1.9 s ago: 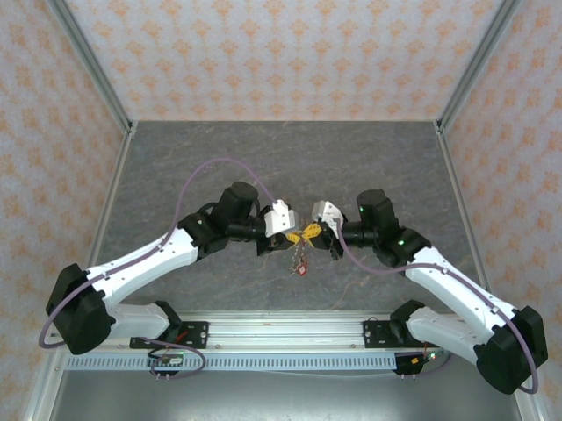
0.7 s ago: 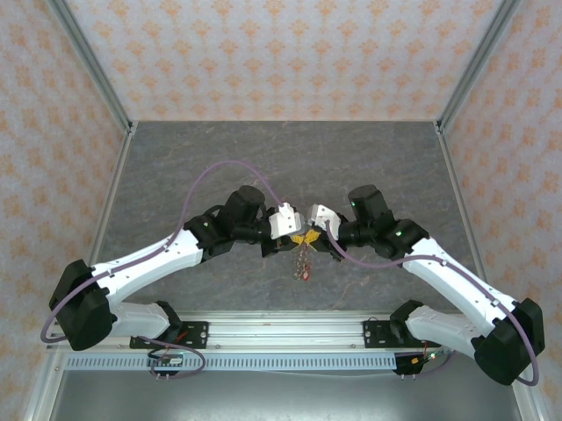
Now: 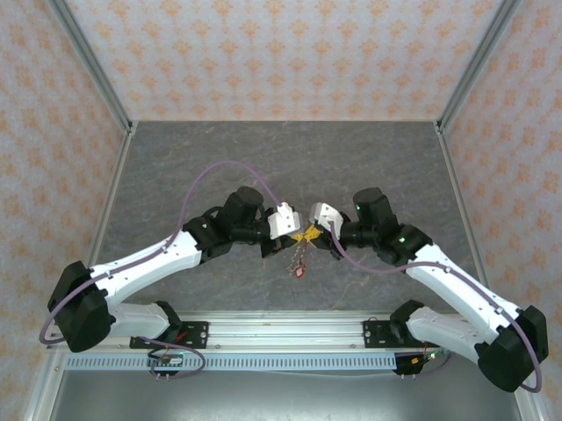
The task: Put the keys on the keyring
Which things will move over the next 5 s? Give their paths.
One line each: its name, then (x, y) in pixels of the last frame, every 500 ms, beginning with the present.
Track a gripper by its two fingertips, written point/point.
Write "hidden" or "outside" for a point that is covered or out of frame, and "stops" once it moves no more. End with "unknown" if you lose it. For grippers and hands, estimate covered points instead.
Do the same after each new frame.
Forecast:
red key tag with white label: (299, 272) (301, 266) (306, 266) (309, 266) (306, 267) stops
robot's right gripper: (307, 236)/(307, 235) (303, 233)/(304, 231) (305, 234)/(308, 228) (308, 236)/(309, 234) (306, 238)/(307, 234) (309, 228)/(311, 221) (302, 232)/(303, 228) (302, 233)/(302, 233) stops

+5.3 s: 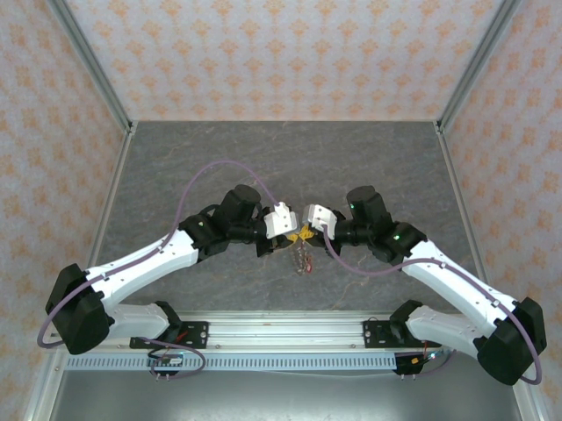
large metal keyring disc: (299, 248) (299, 250) (299, 247) (298, 248) (295, 248) (287, 245) (277, 240) (259, 230) (260, 229) (278, 235) (284, 245)
key with red head: (302, 236) (303, 239) (303, 237) (301, 239) (297, 240) (292, 238) (284, 236) (267, 227) (269, 223) (286, 226) (304, 236)
key with red head: (306, 253) (309, 255) (309, 253) (303, 254) (299, 254) (292, 251) (282, 248) (265, 238) (269, 235) (291, 239) (304, 242)
red key tag with white label: (309, 268) (313, 268) (314, 266) (304, 271) (299, 270) (290, 266) (281, 262) (261, 250) (267, 246) (294, 251) (304, 256)
robot's left gripper: (296, 234)/(297, 237) (296, 238)/(296, 238) (299, 236)/(299, 236) (298, 237)/(298, 237) (293, 236)/(293, 236) (287, 232)/(287, 232) (280, 229)/(280, 229) (257, 218)/(257, 218) (259, 219)/(259, 219) (281, 223)/(281, 223) (296, 229)/(296, 229)
robot's right gripper: (302, 234)/(302, 234) (304, 238)/(304, 235) (304, 233)/(304, 233) (305, 232)/(305, 232) (306, 236)/(307, 233) (307, 234)/(310, 227) (317, 219)/(323, 212) (328, 207)/(332, 204) (330, 206)/(335, 202) (332, 205)/(337, 201) (338, 202)/(344, 198)

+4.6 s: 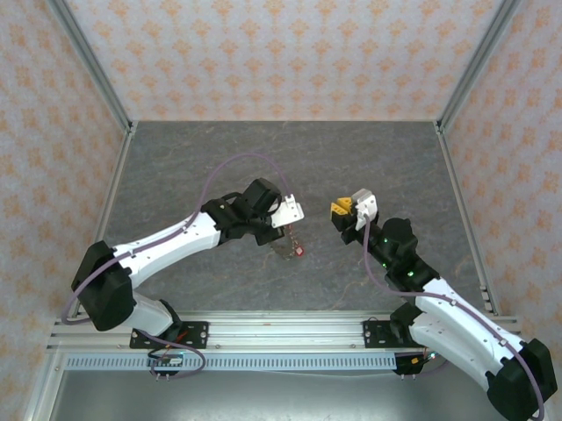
large metal keyring disc: (282, 237) (284, 247) (289, 254) (288, 259) (286, 258) (283, 257) stops
key with red head: (290, 227) (307, 239) (307, 238) (296, 228) (286, 225) stops
key with red head: (295, 240) (306, 243) (314, 253) (322, 263) (323, 263) (320, 263) stops
red key tag with white label: (299, 252) (305, 257) (313, 263) (312, 279) (311, 280) (307, 279) (304, 278) stops
robot's left gripper: (281, 223)/(281, 223) (301, 234)/(301, 234) (308, 246)/(308, 246) (308, 239)/(310, 244) (263, 207)/(266, 210) (246, 205)/(249, 206) (236, 202)/(240, 204) (218, 197)/(240, 201) (185, 194)/(211, 194) (164, 200)/(199, 197) (162, 199)/(196, 196)
robot's right gripper: (333, 204)/(338, 200) (339, 201)/(345, 198) (353, 199)/(359, 198) (336, 220)/(343, 218) (314, 250)/(319, 249) (302, 264)/(307, 262) (293, 265)/(297, 263) (331, 201)/(344, 196) (378, 198)/(393, 198) (383, 195)/(399, 197) (380, 195)/(404, 200)

